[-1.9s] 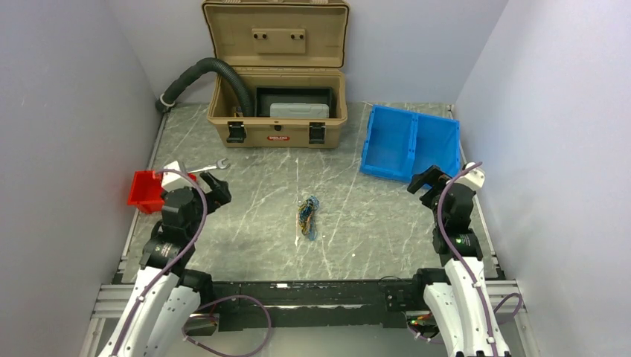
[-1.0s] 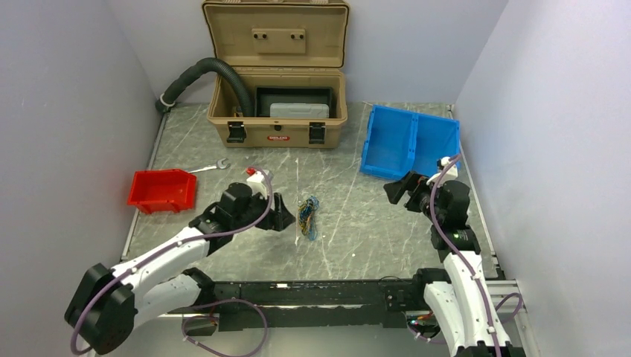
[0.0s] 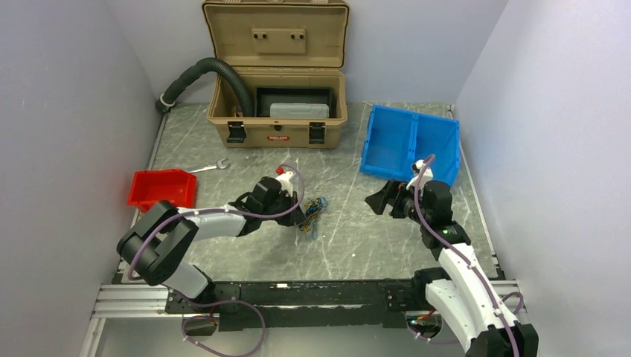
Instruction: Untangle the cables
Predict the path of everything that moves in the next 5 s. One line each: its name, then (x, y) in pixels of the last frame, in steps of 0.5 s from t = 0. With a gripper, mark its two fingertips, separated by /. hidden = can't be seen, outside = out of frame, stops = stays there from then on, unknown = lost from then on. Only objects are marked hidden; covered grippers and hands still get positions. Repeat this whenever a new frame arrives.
blue cable: (315, 213) (323, 217) (323, 217) (322, 218) (323, 218) (326, 217) (329, 217) (333, 219) (335, 217) (339, 211) (343, 206)
yellow cable: (310, 217) (316, 220) (317, 220) (317, 221) (319, 220) (323, 218) (326, 218) (327, 224) (330, 223) (334, 219) (337, 216)
black cable: (313, 214) (320, 217) (320, 217) (320, 218) (321, 217) (325, 216) (329, 216) (330, 220) (332, 217) (336, 213) (339, 210)
robot's left gripper: (306, 219)/(306, 219) (315, 215)/(315, 215) (318, 216)/(318, 216) (312, 208)/(320, 217) (312, 205)/(320, 212) (302, 200)/(311, 205) (319, 205)/(329, 211) (331, 216)/(332, 217) (330, 223)/(330, 223) (335, 209)/(335, 209) (338, 208)/(338, 208)
robot's right gripper: (366, 198)/(387, 200) (354, 206)/(372, 207) (344, 212)/(358, 211) (337, 216)/(348, 216) (337, 211)/(338, 211) (347, 212)/(348, 212) (348, 215)/(348, 215) (350, 214)/(350, 214) (348, 187)/(362, 187) (346, 217)/(361, 217) (337, 213)/(347, 211)

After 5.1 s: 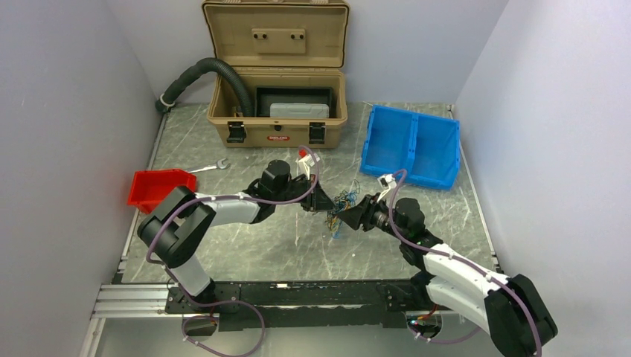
blue cable: (343, 206) (327, 193) (316, 191) (328, 193) (339, 192) (350, 196) (359, 212) (360, 217) (361, 219) (362, 218) (359, 214)
yellow cable: (337, 216) (324, 203) (313, 204) (332, 206) (350, 205) (365, 207) (368, 218) (368, 224) (369, 224) (369, 223) (367, 219)
black cable: (339, 210) (323, 199) (312, 197) (327, 197) (340, 193) (351, 196) (355, 219) (355, 226) (354, 228) stops
robot's left gripper: (338, 208)/(338, 208) (319, 194)/(319, 195) (308, 196)/(308, 196) (330, 208)/(330, 208) (335, 202)/(336, 202) (300, 188)/(303, 188) (307, 199)/(321, 203) (335, 208)/(351, 217) (346, 208)/(361, 217) (351, 217)/(362, 224) (350, 220)/(350, 220)
robot's right gripper: (338, 213)/(345, 211) (361, 202)/(362, 202) (364, 208)/(382, 212) (335, 209)/(348, 204) (339, 206)/(339, 206) (380, 203)/(380, 203) (371, 212)/(373, 212) (364, 214)/(384, 219) (375, 218)/(389, 222) (373, 220)/(379, 223) (375, 214)/(376, 214)

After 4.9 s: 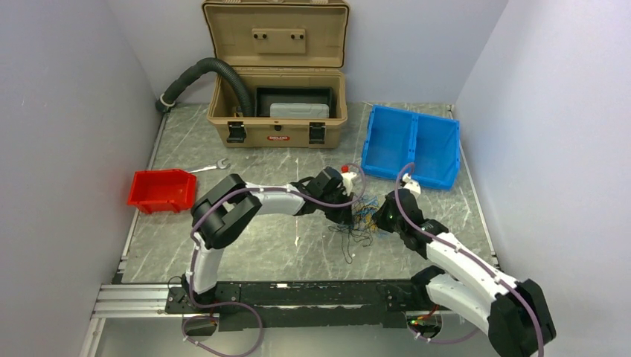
blue cable: (361, 214) (350, 212) (343, 212) (339, 213) (339, 217) (339, 220) (338, 220) (324, 213) (304, 209) (305, 212) (302, 215)
yellow cable: (368, 219) (366, 217) (358, 216) (354, 217) (357, 221) (359, 225) (359, 224) (367, 218) (365, 216) (340, 221) (339, 223)
black cable: (352, 231) (341, 220) (336, 218) (333, 219) (335, 223) (338, 227) (337, 227) (322, 216) (305, 212) (294, 220) (295, 225)
robot's left gripper: (352, 223)/(352, 223) (338, 210)/(338, 210) (314, 202)/(314, 202) (299, 201)/(316, 208) (314, 207)/(330, 215) (333, 212)/(349, 220) (346, 217)/(346, 217) (315, 202)/(315, 202) (276, 197)/(276, 197) (281, 199)/(289, 201) (290, 193)/(314, 204)
robot's right gripper: (375, 216)/(375, 216) (371, 210)/(371, 211) (360, 208)/(361, 208) (349, 208)/(367, 212) (355, 213)/(368, 216) (363, 220)/(365, 221) (363, 220)/(363, 220) (373, 212)/(373, 212) (378, 215)/(378, 216) (346, 209)/(358, 211) (348, 211)/(363, 213)

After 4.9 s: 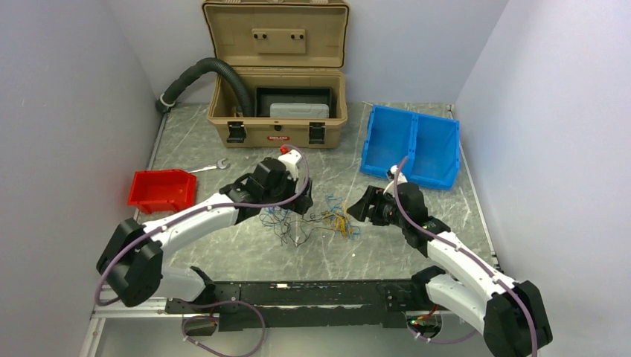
blue cable: (303, 215) (299, 217) (300, 218) (301, 219) (291, 212) (289, 213) (292, 220) (300, 228) (304, 230) stops
yellow cable: (339, 223) (340, 226) (342, 226) (340, 219) (328, 203) (325, 201) (322, 205) (335, 214) (340, 217) stops
black cable: (295, 225) (295, 225) (298, 226) (296, 234) (285, 228) (285, 228) (292, 228) (299, 238) (302, 241) stops
robot's left gripper: (288, 193)/(311, 203) (321, 208)/(339, 220) (337, 217)/(346, 223) (329, 214)/(329, 214) (303, 199)/(303, 199) (302, 197)/(302, 197) (312, 200)/(312, 200) (333, 210)/(333, 210) stops
robot's right gripper: (348, 210)/(364, 212) (346, 226)/(353, 227) (349, 226)/(350, 226) (363, 220)/(363, 220) (381, 210)/(381, 210) (376, 208)/(377, 208) (347, 206)/(362, 206) (339, 211)/(349, 203) (341, 213)/(354, 202) (352, 210)/(356, 205) (350, 215)/(350, 215)

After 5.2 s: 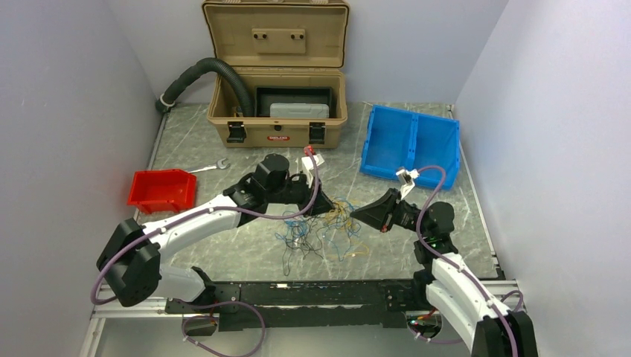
blue cable: (310, 229) (317, 219) (317, 219) (316, 220) (313, 219) (303, 216) (304, 220) (308, 223) (308, 222) (308, 217) (309, 215)
yellow cable: (339, 218) (354, 199) (355, 199) (357, 199) (353, 197) (328, 197) (314, 211) (325, 223) (325, 220) (323, 211) (321, 206)
black cable: (304, 241) (312, 241) (318, 242) (322, 242) (323, 241) stops
robot's left gripper: (333, 205)/(334, 208) (319, 198)/(332, 213) (315, 202)/(328, 212) (338, 194)/(352, 199) (348, 198)/(348, 198) (283, 187)/(283, 187) (309, 195)/(309, 195) (322, 199)/(322, 199) (325, 191)/(325, 191) (314, 168)/(314, 168) (323, 184)/(323, 184)
robot's right gripper: (351, 212)/(351, 212) (362, 190)/(362, 190) (364, 187)/(364, 187) (364, 187)/(364, 187) (372, 190)/(372, 190) (410, 204)/(410, 204) (362, 196)/(378, 198) (337, 214)/(347, 203) (327, 214)/(336, 209) (352, 214)/(353, 214) (332, 213)/(348, 204)

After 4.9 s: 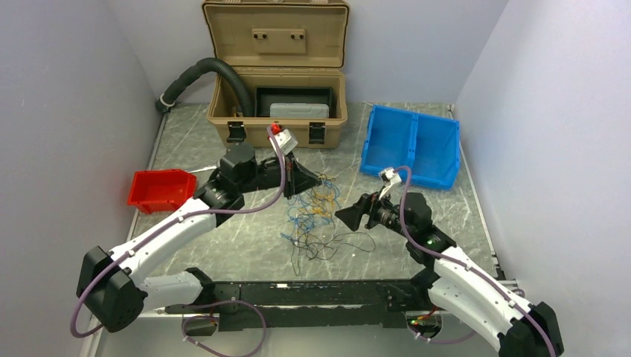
blue cable: (309, 213) (309, 222) (311, 217) (321, 219) (316, 221) stops
yellow cable: (321, 204) (320, 216) (330, 211) (356, 209) (338, 205) (334, 204) (333, 204) (338, 206) (338, 210) (335, 208) (313, 194)
robot's left gripper: (321, 181)/(321, 181) (329, 189)/(329, 189) (306, 178)/(306, 178) (279, 168)/(279, 168) (301, 179)/(301, 179) (303, 181)/(303, 181) (288, 181)/(307, 190) (306, 190)/(327, 200) (323, 198)/(341, 207) (328, 207)/(329, 208) (297, 193)/(297, 193)
robot's right gripper: (336, 212)/(353, 205) (324, 213)/(331, 204) (339, 199)/(340, 199) (387, 207)/(387, 207) (351, 204)/(371, 203) (345, 206)/(365, 204) (357, 204)/(379, 207) (361, 204)/(382, 209) (362, 210)/(378, 215) (358, 214)/(360, 214) (387, 198)/(387, 198)

